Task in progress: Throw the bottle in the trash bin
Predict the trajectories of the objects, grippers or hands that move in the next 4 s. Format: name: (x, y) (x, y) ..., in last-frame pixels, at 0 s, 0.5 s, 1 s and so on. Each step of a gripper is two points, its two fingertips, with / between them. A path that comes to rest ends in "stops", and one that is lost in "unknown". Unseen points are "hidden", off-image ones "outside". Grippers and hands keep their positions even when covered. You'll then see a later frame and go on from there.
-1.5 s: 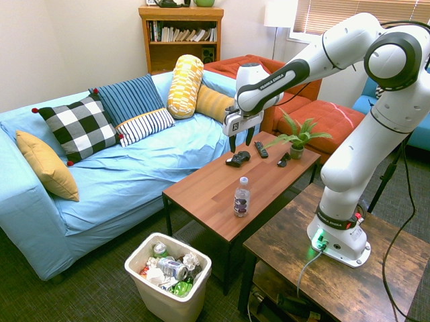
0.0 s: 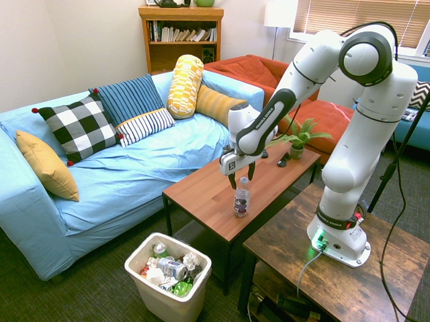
clear plastic bottle with purple label: (242, 198) (242, 198) (241, 197) (236, 193) (230, 188) (183, 198) (155, 235) (153, 250) (154, 262)
robot gripper: (234, 188)/(250, 180) (236, 191)/(250, 182) (237, 192)/(250, 184) (232, 187)/(243, 181) (228, 182)/(236, 178) (181, 194)/(189, 188) (151, 234)/(159, 227) (147, 245)/(158, 234) (146, 251)/(161, 237)

